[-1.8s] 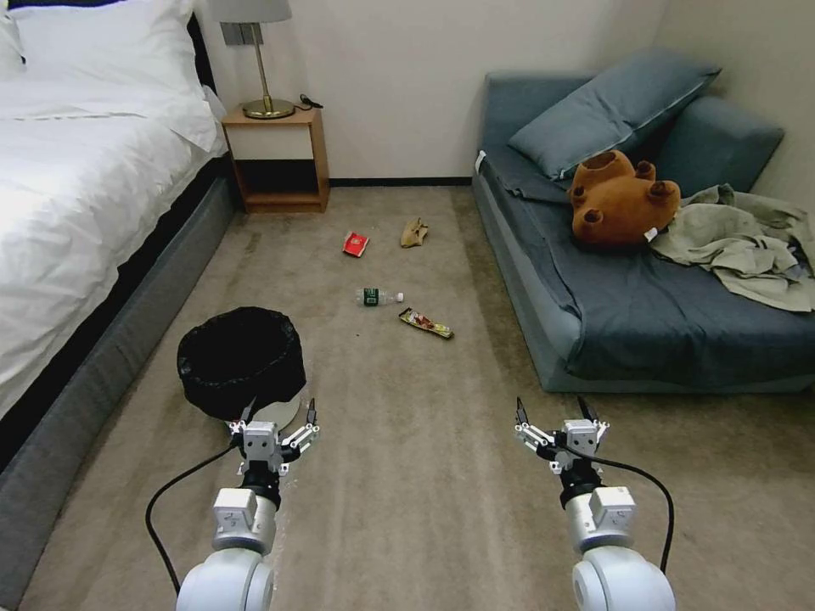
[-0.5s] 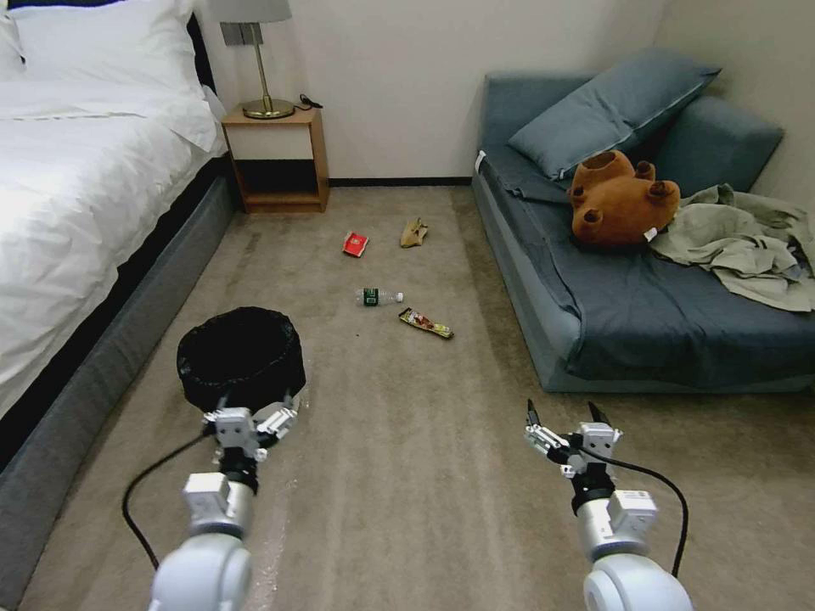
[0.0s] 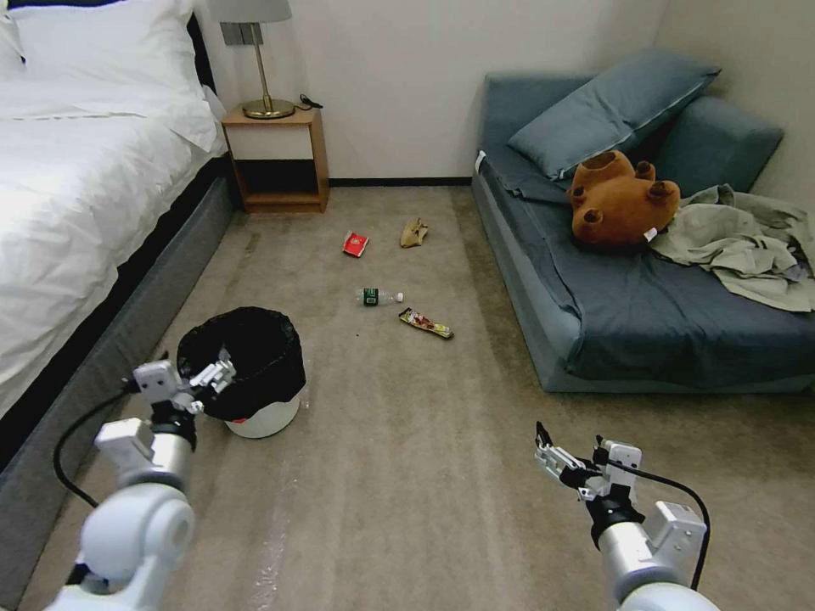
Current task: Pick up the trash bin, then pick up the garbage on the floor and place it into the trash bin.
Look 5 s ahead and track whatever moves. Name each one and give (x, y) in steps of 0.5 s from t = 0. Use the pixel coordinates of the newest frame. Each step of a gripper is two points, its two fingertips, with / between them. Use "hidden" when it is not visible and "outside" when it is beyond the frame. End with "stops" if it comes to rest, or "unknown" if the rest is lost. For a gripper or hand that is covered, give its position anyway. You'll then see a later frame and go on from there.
robot's left gripper: (174, 364)/(233, 353) (127, 330)/(188, 313) (76, 326)/(141, 312) (75, 318)/(140, 306) (41, 319)/(109, 309) (103, 317)/(160, 310) (119, 331)/(171, 325) (156, 345)/(203, 339) (160, 357)/(209, 351) (169, 360)/(214, 351) (181, 362)/(201, 357)
robot's right gripper: (599, 432)/(540, 420) (606, 424)/(548, 410) (604, 433)/(546, 418) (599, 442)/(541, 426) (588, 442)/(531, 428) (585, 438)/(530, 424) (577, 438)/(523, 424) (577, 445)/(524, 430) (577, 451)/(523, 436) (575, 461)/(520, 448) (573, 465)/(519, 452)

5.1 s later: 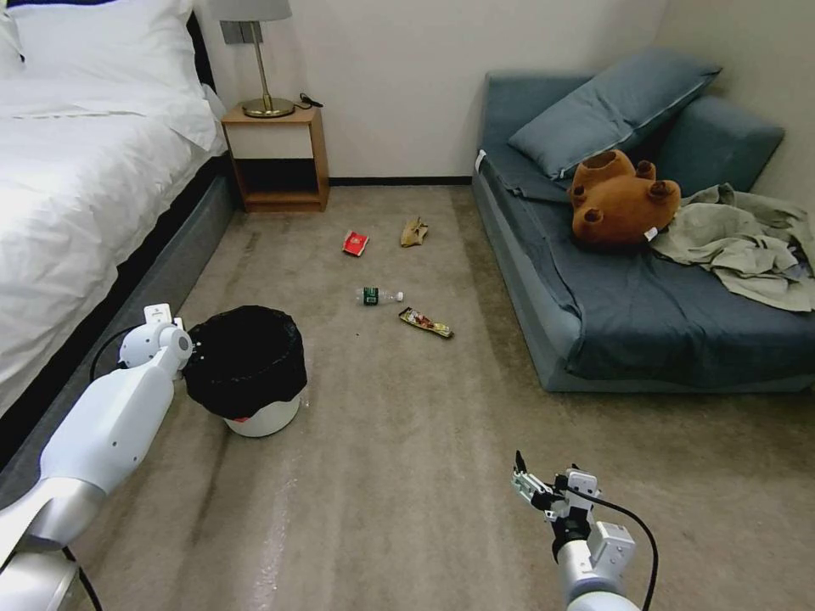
trash bin with black liner: (246, 369) (246, 367) (237, 359) (225, 351) (207, 354) (188, 357) (173, 359) (171, 359) (175, 358) stops
yellow snack wrapper: (425, 323) (425, 323) (425, 323) (425, 323) (425, 323) (425, 323) (425, 323) (425, 323) (426, 327) (427, 335) (428, 347)
clear plastic bottle with green label: (379, 297) (379, 297) (379, 297) (379, 297) (379, 297) (379, 297) (379, 297) (379, 297) (379, 300) (378, 307) (378, 317)
robot's left gripper: (183, 360)/(198, 357) (186, 356)/(190, 355) (182, 333)/(186, 333) (170, 324)/(173, 324) (160, 344)/(164, 343) (123, 331)/(127, 331) (100, 325)/(105, 325) (100, 327)/(105, 327) (106, 327)/(110, 326) (107, 325)/(111, 324) (112, 325)/(117, 324)
robot's right gripper: (573, 466)/(518, 453) (577, 465)/(522, 452) (578, 458)/(524, 444) (571, 435)/(518, 425) (574, 409)/(520, 406) (569, 397)/(516, 395) (560, 397)/(508, 398) (553, 397)/(502, 398) (550, 395)/(500, 397) (540, 398)/(492, 400) (537, 397)/(490, 399)

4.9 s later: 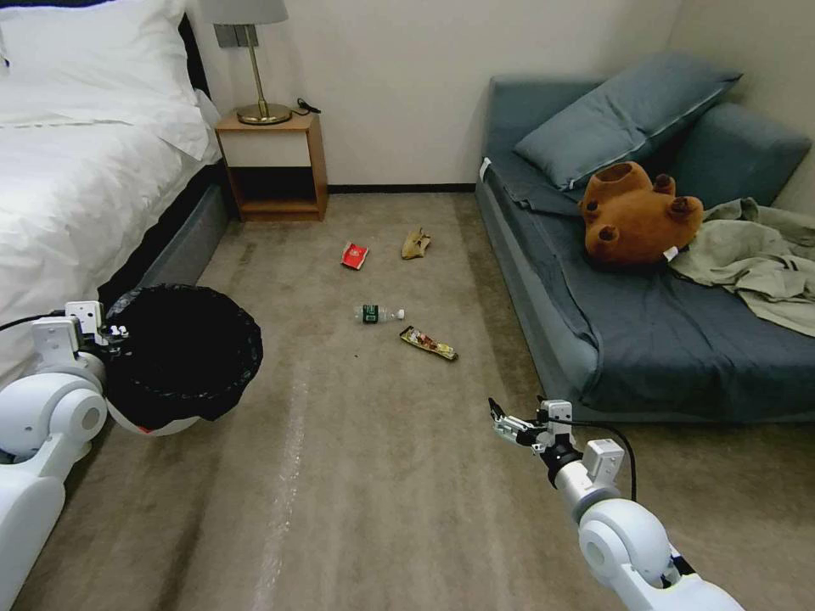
trash bin with black liner: (180, 358) (178, 362) (180, 364) (180, 366) (181, 368) (186, 373) (186, 376) (201, 387) (216, 398) (217, 404) (216, 409)
yellow snack wrapper: (428, 344) (429, 359) (433, 381) (434, 408) (436, 435) (437, 475) (441, 514) (442, 524) (443, 533) stops
clear plastic bottle with green label: (378, 314) (377, 327) (377, 345) (375, 369) (373, 392) (368, 425) (365, 457) (365, 464) (365, 472) stops
robot's left gripper: (112, 324)/(117, 324) (112, 327)/(117, 327) (114, 330)/(118, 330) (113, 328)/(117, 328) (115, 334)/(120, 333) (122, 339)/(126, 339) (122, 341)/(126, 341) (127, 344)/(132, 344) (147, 357)/(151, 357) (166, 376)/(170, 376) (159, 375)/(163, 375)
robot's right gripper: (538, 397)/(490, 400) (533, 399)/(486, 402) (531, 400)/(485, 403) (530, 401)/(484, 404) (529, 406)/(482, 409) (528, 407)/(482, 410) (524, 412)/(478, 415) (524, 411)/(477, 417) (512, 411)/(468, 426) (474, 438)/(436, 458) (457, 482)/(420, 509)

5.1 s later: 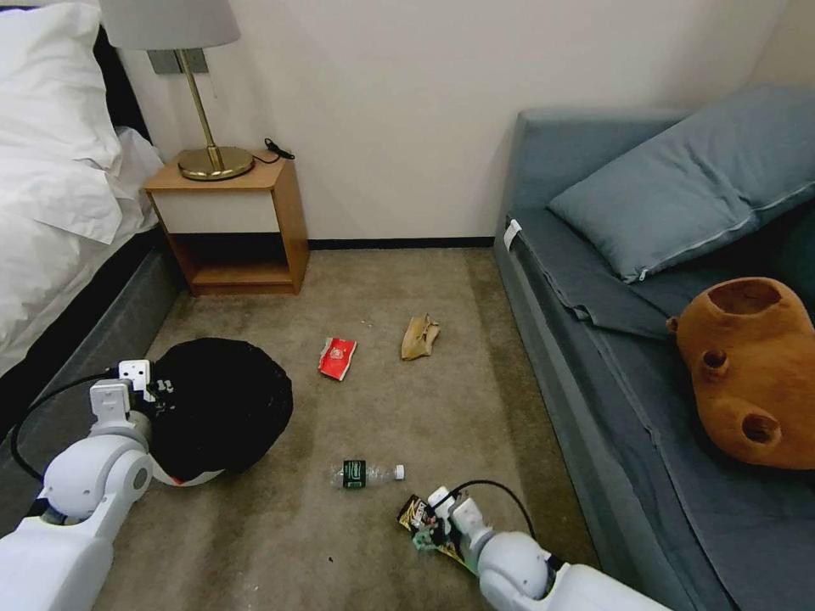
trash bin with black liner: (215, 410) (221, 414) (217, 412) (211, 405) (208, 402) (207, 401) (208, 400) (202, 399) (199, 397) (196, 395) (194, 393)
yellow snack wrapper: (443, 535) (443, 535) (443, 535) (443, 535) (445, 535) (446, 535) (443, 535) (444, 534) (450, 531) (455, 528) (462, 524)
robot's left gripper: (159, 376)/(162, 376) (166, 383)/(171, 383) (160, 383)/(164, 382) (152, 372)/(156, 372) (149, 371)/(153, 371) (151, 367)/(155, 366) (149, 369)/(153, 368) (142, 367)/(146, 367) (137, 368)/(141, 367) (134, 365)/(138, 364) (130, 362)/(134, 362)
robot's right gripper: (451, 490)/(414, 519) (437, 505)/(403, 539) (427, 505)/(394, 539) (420, 500)/(387, 533) (429, 500)/(398, 532) (454, 499)/(422, 529) (455, 506)/(426, 533) (452, 503)/(423, 530) (458, 494)/(429, 520) (453, 496)/(433, 514) (445, 501)/(441, 505)

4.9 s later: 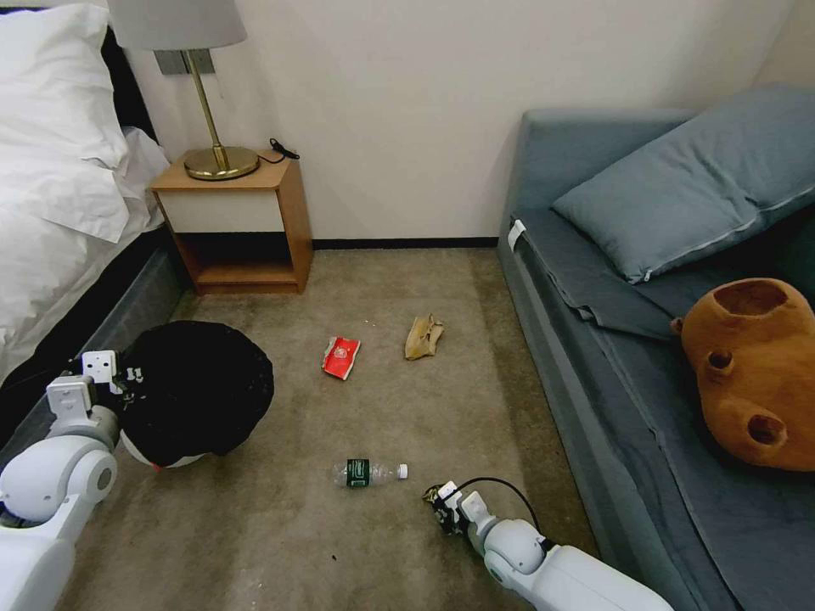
trash bin with black liner: (194, 393) (194, 393) (215, 387) (253, 381) (253, 382) (253, 383) (252, 384) (227, 388) (201, 392) (181, 394) (184, 392)
yellow snack wrapper: (460, 526) (470, 517) (474, 451) (396, 336) (357, 353) (317, 371) (278, 388) (253, 400) (228, 412) (208, 421) (210, 419)
robot's left gripper: (130, 363)/(134, 362) (131, 363)/(135, 362) (153, 357)/(157, 357) (191, 352)/(195, 352) (198, 349)/(202, 349) (199, 351)/(202, 351) (195, 354)/(199, 354) (176, 353)/(180, 353) (123, 363)/(127, 363) (113, 369)/(118, 368) (116, 362)/(120, 361)
robot's right gripper: (446, 500)/(438, 507) (447, 492)/(447, 492) (448, 425)/(448, 426) (378, 315)/(378, 315) (251, 296)/(251, 296) (252, 324)/(252, 324) (276, 340)/(252, 347) (300, 327)/(251, 343) (401, 369)/(363, 392) (403, 412)/(373, 445) (368, 438)/(343, 478)

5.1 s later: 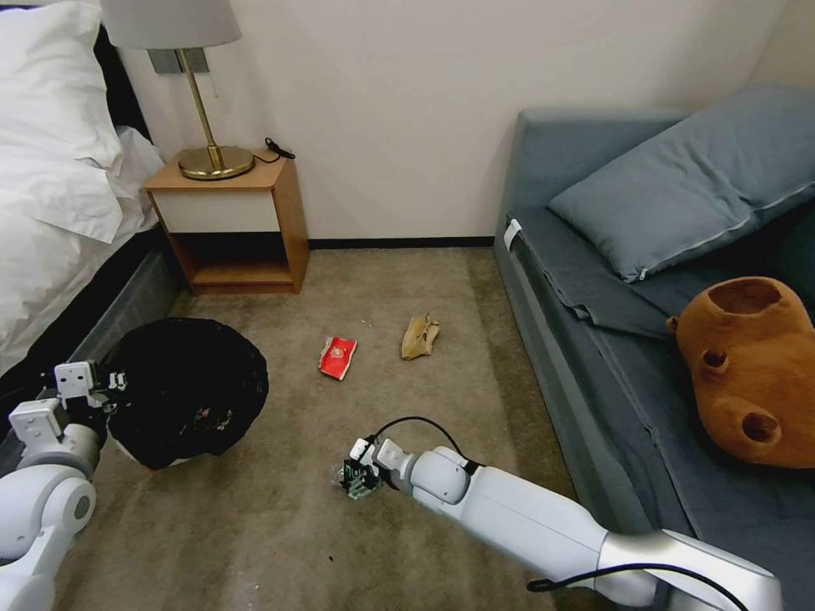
trash bin with black liner: (185, 392) (183, 395) (162, 409) (157, 410) (160, 409) (175, 406) (199, 402) (223, 398) (227, 396) (224, 397) (204, 388)
yellow snack wrapper: (210, 419) (211, 421) (189, 435) (185, 435) (191, 434) (206, 432) (229, 429) (250, 425) (255, 421) (252, 420) (216, 419)
clear plastic bottle with green label: (365, 474) (365, 474) (365, 472) (365, 472) (371, 465) (394, 379) (380, 310) (287, 319) (232, 359) (234, 386) (209, 415)
robot's left gripper: (116, 363)/(120, 363) (118, 370)/(122, 369) (94, 379)/(99, 378) (85, 381)/(90, 381) (90, 380)/(94, 380) (102, 381)/(106, 380) (129, 373)/(133, 373) (161, 367)/(165, 367) (160, 367)/(165, 367) (155, 372)/(160, 372) (134, 363)/(138, 362)
robot's right gripper: (365, 441)/(342, 482) (380, 438)/(363, 479) (381, 441)/(366, 482) (376, 451)/(365, 485) (377, 459)/(372, 471) (386, 404)/(383, 411) (396, 301)/(393, 310) (286, 329)/(280, 338) (245, 360)/(238, 370) (255, 366)/(228, 402) (304, 308)/(257, 334)

